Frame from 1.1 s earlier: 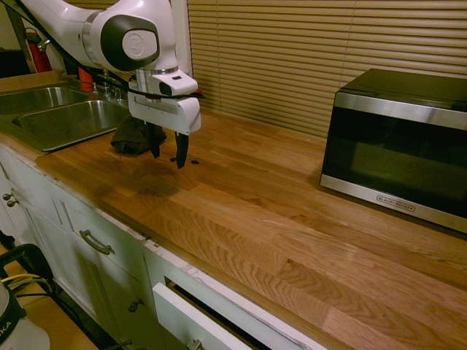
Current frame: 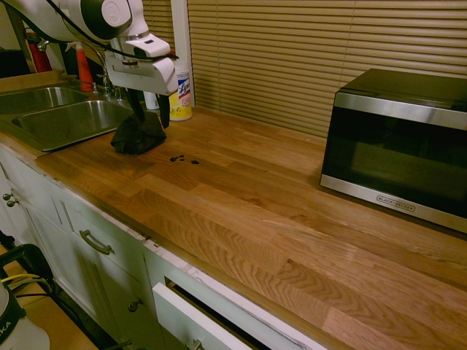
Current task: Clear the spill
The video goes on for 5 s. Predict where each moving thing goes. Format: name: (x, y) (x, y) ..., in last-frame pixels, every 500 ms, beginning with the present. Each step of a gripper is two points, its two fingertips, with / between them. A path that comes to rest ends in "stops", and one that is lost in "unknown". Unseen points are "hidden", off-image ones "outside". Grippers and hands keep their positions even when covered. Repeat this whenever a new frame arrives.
dark cloth: (139, 134) (139, 134) (139, 134) (139, 134) (139, 134) (139, 135) (142, 137) (150, 143) (169, 152) (194, 161) (196, 158)
gripper: (165, 121)/(143, 115) (153, 106)/(133, 103) (144, 107)/(126, 105) (145, 115)/(130, 113) (148, 122)/(134, 119) (149, 124)/(137, 122) (151, 125)/(145, 124) (157, 132)/(154, 131) (180, 141)/(176, 140) (205, 153)/(202, 151) (210, 148)/(207, 147)

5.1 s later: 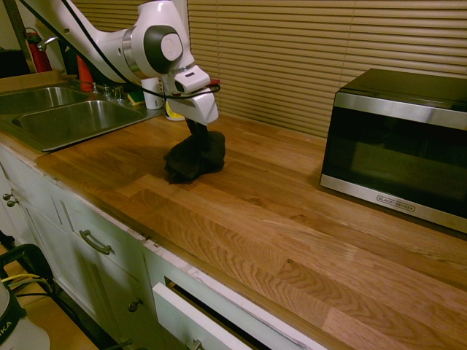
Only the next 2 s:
dark cloth: (195, 157) (165, 143) (148, 135) (143, 134) (144, 135)
gripper: (205, 146)/(202, 144) (173, 129)/(170, 128) (155, 121)/(151, 121) (149, 120)/(145, 119) (147, 118)/(143, 117)

